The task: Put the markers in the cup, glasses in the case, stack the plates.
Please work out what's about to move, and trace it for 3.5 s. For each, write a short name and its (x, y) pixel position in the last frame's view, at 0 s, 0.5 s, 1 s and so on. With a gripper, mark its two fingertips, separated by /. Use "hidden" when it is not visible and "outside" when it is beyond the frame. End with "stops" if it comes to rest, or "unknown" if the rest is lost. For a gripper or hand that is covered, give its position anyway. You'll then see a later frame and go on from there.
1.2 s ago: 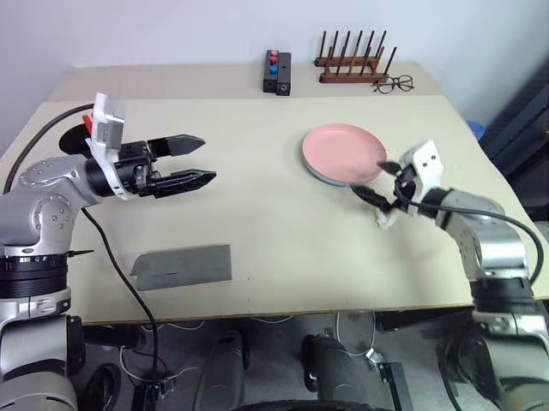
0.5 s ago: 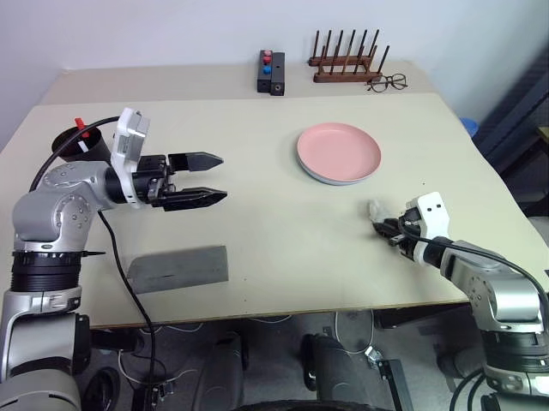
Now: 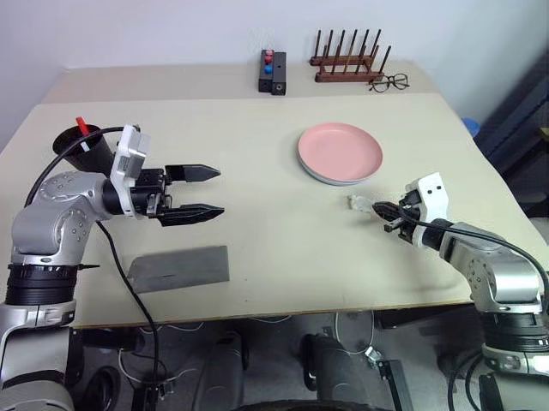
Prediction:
crumpled white tissue: (362, 204) (360, 203) (359, 199) (360, 180) (356, 160) (353, 154) stops
left gripper: (220, 173)/(225, 210) (218, 170)/(222, 206) (217, 165)/(224, 202) (213, 158)/(224, 193) (207, 148)/(223, 182) (198, 151)/(214, 183) (196, 174)/(206, 208) (199, 176)/(208, 212)
right gripper: (375, 204)/(372, 206) (383, 190)/(360, 203) (366, 195)/(359, 199) (366, 170)/(352, 178) (362, 140)/(338, 152) (377, 140)/(352, 166) (392, 165)/(373, 207) (394, 170)/(376, 215)

